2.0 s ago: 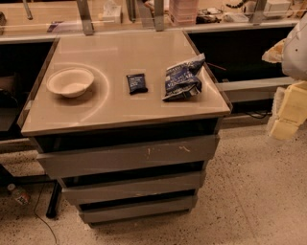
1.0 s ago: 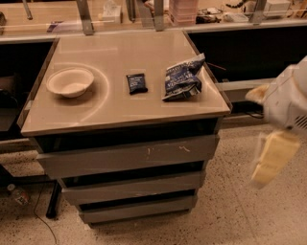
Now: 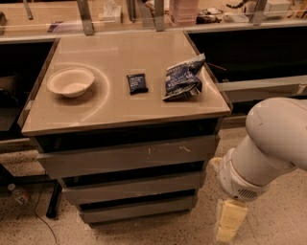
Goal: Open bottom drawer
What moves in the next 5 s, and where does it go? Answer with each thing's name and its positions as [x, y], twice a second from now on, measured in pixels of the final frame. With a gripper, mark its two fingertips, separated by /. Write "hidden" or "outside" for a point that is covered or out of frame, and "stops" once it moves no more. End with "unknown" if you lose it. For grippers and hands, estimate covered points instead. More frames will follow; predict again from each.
robot gripper with yellow fingers: [220, 243]/[210, 162] [211, 243]/[203, 171] [189, 243]/[186, 193] [169, 243]/[169, 204] [161, 243]/[163, 205] [153, 243]/[158, 208] [145, 243]/[155, 207] [142, 243]/[154, 206] [142, 243]/[154, 206] [144, 243]/[158, 205] [145, 238]/[161, 202]

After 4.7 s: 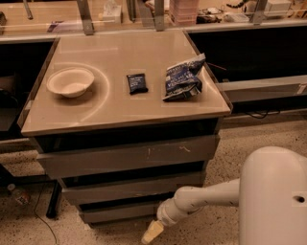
gray drawer: [138, 208] [138, 208] [138, 208] [138, 208] [138, 208] [138, 211] [139, 215] [140, 219] stops
robot gripper with yellow fingers: [144, 242]/[159, 203] [146, 236]/[162, 201] [147, 232]/[164, 199] [149, 230]/[165, 199] [150, 228]/[166, 198] [149, 234]/[166, 201] [152, 240]/[166, 211] [154, 243]/[165, 219] [148, 243]/[162, 215] [143, 243]/[157, 210] [142, 243]/[155, 213]

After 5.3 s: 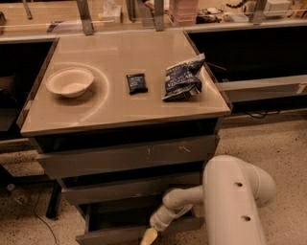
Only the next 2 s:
gray drawer: [140, 219] [140, 222] [141, 224] [142, 227] [142, 229]
robot gripper with yellow fingers: [143, 243]/[154, 217] [147, 243]/[155, 222] [152, 243]/[158, 228] [160, 243]/[166, 240] [166, 243]/[172, 243]

